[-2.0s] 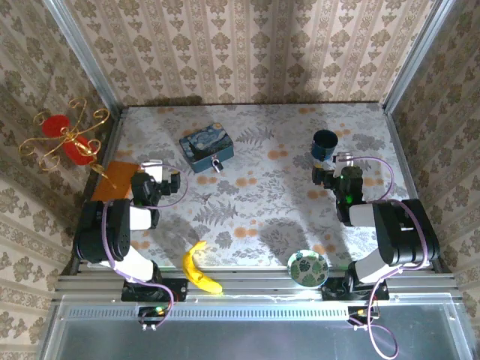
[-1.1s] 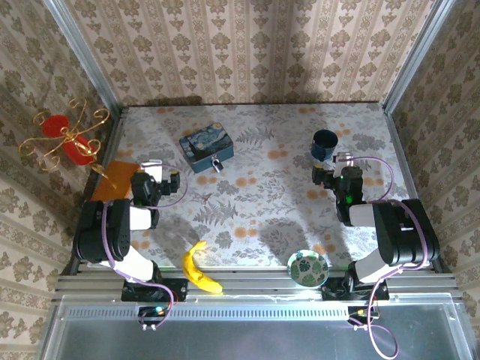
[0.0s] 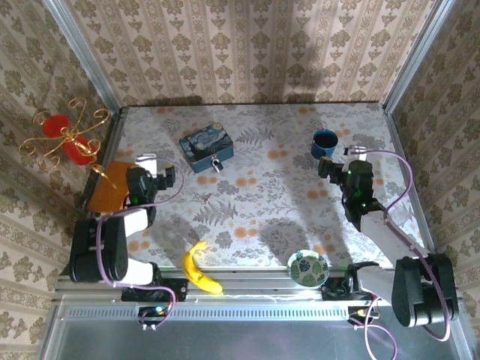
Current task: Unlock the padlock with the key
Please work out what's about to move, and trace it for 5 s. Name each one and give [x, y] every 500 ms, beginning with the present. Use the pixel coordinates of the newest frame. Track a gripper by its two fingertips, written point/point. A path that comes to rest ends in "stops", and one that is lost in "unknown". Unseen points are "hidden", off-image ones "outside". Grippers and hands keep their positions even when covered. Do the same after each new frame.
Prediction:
blue painted tin box: [206, 148] [206, 148] [206, 148] [211, 146] [222, 150] [243, 163] [250, 175] [240, 167] stops
small silver padlock: [217, 164] [217, 164] [217, 164] [217, 164] [226, 168] [245, 181] [254, 194] [247, 188] stops
left gripper: [171, 167]/[170, 184] [175, 151]/[179, 166] [191, 138]/[195, 152] [194, 139]/[198, 153] [204, 144]/[208, 158] [226, 158]/[230, 171] [235, 171]/[238, 184] [224, 165]/[227, 179] [215, 175]/[215, 189] [211, 187]/[210, 202] [212, 191]/[212, 205]
right gripper: [323, 158]/[321, 175] [287, 148]/[286, 162] [244, 135]/[244, 146] [232, 135]/[233, 145] [238, 140]/[238, 149] [259, 153]/[260, 163] [267, 165]/[267, 175] [257, 156]/[258, 167] [260, 155]/[260, 169] [265, 165]/[265, 180] [271, 174]/[271, 189]

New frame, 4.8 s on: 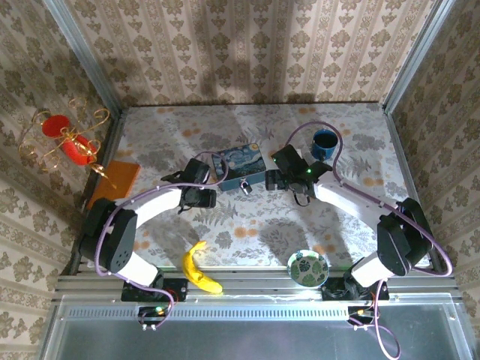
small silver key: hidden hidden hidden hidden hidden hidden [228, 181] [232, 178] [236, 177] [241, 177] [245, 179]
left gripper: [213, 192]/[212, 206] [211, 191]/[211, 204] [206, 194]/[206, 201] [202, 195]/[202, 198] [202, 192]/[202, 195] [210, 186]/[210, 189] [226, 180]/[226, 183] [231, 176]/[230, 180] [235, 175]/[234, 178] [239, 175]/[238, 178] [228, 173]/[238, 175]
right gripper: [269, 173]/[269, 188] [274, 174]/[274, 189] [274, 174]/[274, 189] [275, 174]/[275, 189] [270, 177]/[271, 192] [257, 180]/[258, 194] [241, 180]/[241, 190] [239, 180]/[236, 191] [239, 179]/[236, 190] [240, 179]/[238, 187] [246, 179]/[247, 183]

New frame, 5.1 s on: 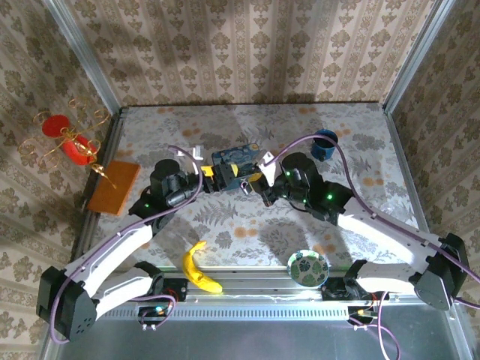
small silver key: [247, 179] [248, 167] [242, 170] [239, 173] [238, 175] [236, 175] [236, 176] [236, 177] [237, 175] [239, 176] [239, 179]
left gripper: [222, 173]/[236, 174] [215, 176]/[227, 190] [228, 177]/[235, 196] [237, 178]/[240, 201] [241, 178]/[242, 203] [241, 178]/[243, 199] [241, 180]/[244, 191] [239, 178]/[242, 188] stops
right gripper: [247, 178]/[249, 182] [248, 164]/[249, 168] [242, 167]/[243, 171] [239, 170]/[240, 173] [239, 172]/[240, 175] [237, 172]/[238, 175] [238, 171]/[239, 175] [239, 170]/[239, 174] [240, 172]/[240, 175] [242, 174]/[242, 177] [242, 177]/[242, 182]

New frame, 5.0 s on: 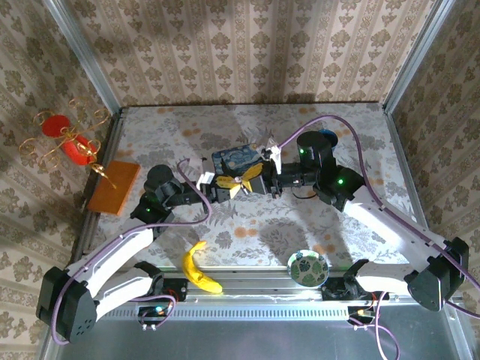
small silver key: [239, 179] [239, 182] [240, 186] [241, 187] [241, 187] [241, 187] [241, 188] [242, 182] [242, 174] [243, 169] [243, 167]
left gripper: [238, 181]/[240, 185] [238, 183]/[240, 187] [241, 189]/[242, 194] [241, 189]/[242, 194] [241, 189]/[242, 194] [240, 189]/[242, 194] [240, 190]/[242, 194] [240, 182]/[241, 187] [239, 172]/[241, 177] [239, 166]/[241, 171] [240, 164]/[241, 169]
right gripper: [242, 177]/[242, 182] [242, 175]/[240, 185] [239, 179]/[238, 188] [239, 182]/[238, 188] [239, 182]/[238, 187] [239, 183]/[239, 187] [239, 184]/[239, 188] [241, 178]/[241, 182] [244, 171]/[243, 175] [245, 166]/[244, 170] [245, 164]/[244, 168]

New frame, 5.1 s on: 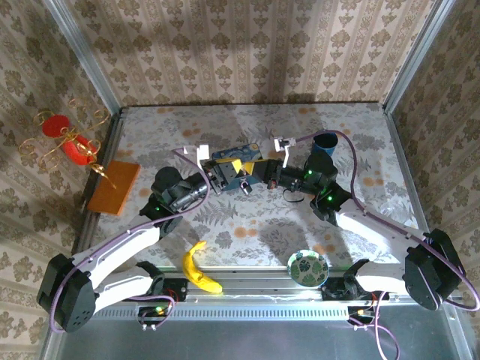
small silver key: [243, 166] [241, 167] [241, 170] [242, 170] [242, 170] [244, 169] [248, 166] [276, 189] [285, 192] [288, 194] [289, 195]
left gripper: [240, 164]/[241, 168] [239, 164]/[240, 168] [241, 166]/[241, 171] [242, 166]/[242, 170] [242, 166]/[242, 170] [234, 163]/[240, 170] [221, 157]/[236, 169] [240, 182]/[248, 194] [251, 182]/[263, 195] [248, 182]/[263, 192] [245, 182]/[257, 187]
right gripper: [245, 164]/[244, 167] [245, 166]/[241, 170] [243, 169]/[241, 175] [244, 169]/[241, 174] [244, 170]/[242, 174] [246, 170]/[245, 173] [251, 169]/[251, 173] [277, 192]/[277, 196] [288, 195]/[287, 199] [290, 196]/[290, 200] [292, 196]/[291, 200]

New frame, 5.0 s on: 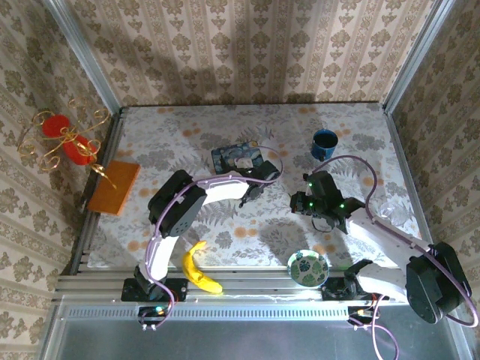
small silver key: [289, 195] [288, 195] [284, 196] [276, 199] [269, 200] [265, 198] [261, 197] stops
left gripper: [245, 182]/[257, 187] [246, 181]/[255, 183] [247, 182]/[254, 182] [249, 186]/[256, 185] [251, 189]/[258, 187] stops
right gripper: [292, 196]/[291, 200] [290, 196]/[289, 200] [287, 197]/[286, 201] [278, 200]/[278, 204] [272, 202]/[271, 205] [268, 201]/[267, 204] [264, 199]/[263, 202] stops

